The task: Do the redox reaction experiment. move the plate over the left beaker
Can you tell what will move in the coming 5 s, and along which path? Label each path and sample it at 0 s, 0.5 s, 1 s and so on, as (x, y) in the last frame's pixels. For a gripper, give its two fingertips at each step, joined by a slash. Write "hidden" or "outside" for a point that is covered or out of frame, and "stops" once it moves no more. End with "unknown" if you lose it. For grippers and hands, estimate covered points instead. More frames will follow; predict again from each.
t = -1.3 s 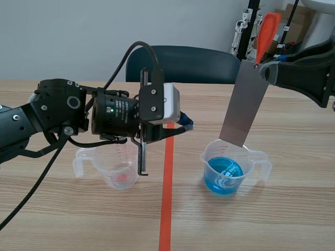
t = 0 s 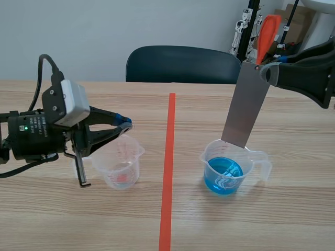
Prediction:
metal plate with orange tab: (248, 96) (236, 84) (215, 77) (176, 78) (137, 81) (110, 78) (101, 79) (103, 81) (97, 81) stops
robot's left gripper: (128, 119)/(128, 119) (78, 162)/(78, 162) (34, 223)/(34, 223) outside outside outside outside stops
robot's right gripper: (268, 71)/(268, 71) (266, 62)/(266, 62) (237, 40)/(237, 40) (194, 43)/(194, 42) (148, 56)/(148, 55) (116, 46)/(116, 46) (97, 38)/(98, 38) (107, 51)/(108, 51) (103, 50)/(103, 50) stops

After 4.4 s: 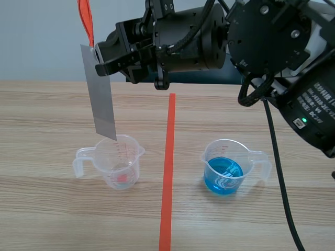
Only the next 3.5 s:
robot's right gripper: (102, 53)/(102, 52) (102, 53)/(102, 52) (102, 53)/(102, 52) (102, 53)/(102, 52) (102, 53)/(102, 52) (103, 59)/(103, 59) stops

